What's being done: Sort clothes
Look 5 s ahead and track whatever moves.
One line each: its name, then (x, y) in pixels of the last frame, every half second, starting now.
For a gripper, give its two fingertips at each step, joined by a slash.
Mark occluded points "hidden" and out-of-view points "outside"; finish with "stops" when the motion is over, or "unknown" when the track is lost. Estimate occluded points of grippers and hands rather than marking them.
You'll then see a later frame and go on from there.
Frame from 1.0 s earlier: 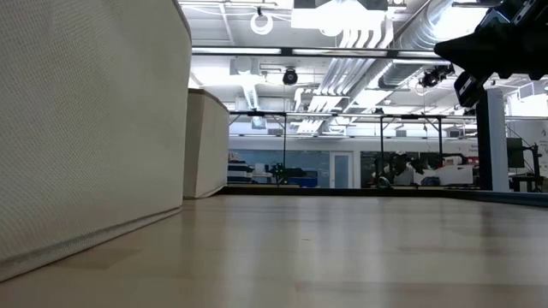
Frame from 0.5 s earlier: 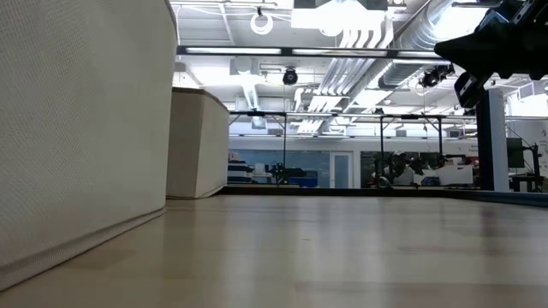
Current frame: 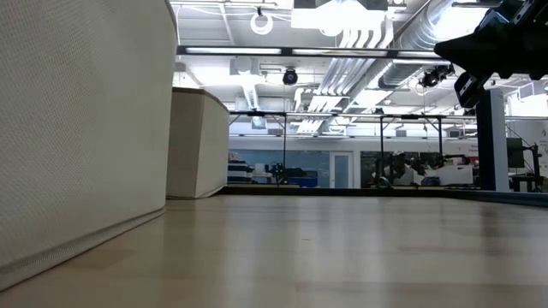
right gripper: (434, 50)/(438, 45) (437, 44)/(440, 39) (438, 39)/(442, 35) (438, 44)/(442, 39) (444, 41)/(448, 37) (442, 48)/(446, 43) (434, 62)/(438, 57) (426, 76)/(430, 71) (425, 85)/(428, 81) stops

